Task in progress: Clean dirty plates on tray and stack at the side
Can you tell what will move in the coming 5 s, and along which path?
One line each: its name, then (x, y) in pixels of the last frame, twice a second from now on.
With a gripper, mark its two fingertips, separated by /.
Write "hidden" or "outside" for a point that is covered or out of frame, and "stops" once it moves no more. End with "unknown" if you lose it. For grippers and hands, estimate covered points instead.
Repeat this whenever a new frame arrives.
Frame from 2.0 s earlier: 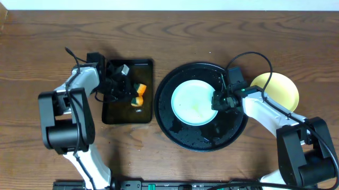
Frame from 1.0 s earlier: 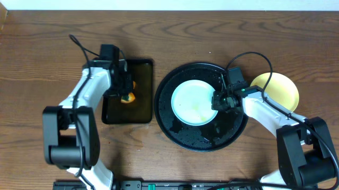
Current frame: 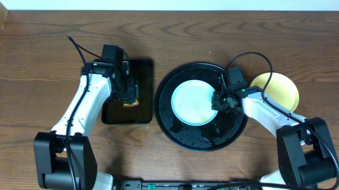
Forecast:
pale green plate: (195, 102) (195, 99) (198, 95) (206, 89) (230, 85) (262, 85) (277, 93) (275, 95) stops
robot's left gripper: (116, 97)/(135, 95) (116, 99)/(135, 97) (116, 99)/(135, 96) (116, 99)/(135, 96) (116, 99)/(135, 96) (116, 99)/(135, 96) (116, 99)/(135, 96) (116, 99)/(136, 96) (114, 118)/(137, 116) (109, 121)/(133, 119) (101, 122)/(127, 122)
robot's right gripper: (217, 103)/(217, 103) (216, 101)/(216, 101) (224, 87)/(224, 87) (238, 78)/(238, 78) (233, 75)/(233, 75) (282, 79)/(282, 79) (308, 96)/(308, 96) (265, 85)/(276, 90) (239, 109)/(263, 115) (227, 114)/(253, 112) (233, 121)/(261, 119)

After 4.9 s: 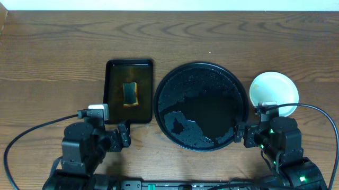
robot's left gripper: (102, 122)/(127, 121) (101, 123)/(127, 122) (101, 123)/(127, 122) (101, 123)/(127, 122) (101, 123)/(127, 122) (101, 123)/(127, 122) (101, 123)/(127, 122) (100, 127)/(125, 126) (95, 105)/(121, 106) (97, 108)/(122, 109) (97, 108)/(122, 109)
robot's right gripper: (233, 119)/(261, 117) (234, 125)/(261, 123) (245, 121)/(273, 122) (254, 106)/(284, 106) (247, 109)/(277, 107) stops

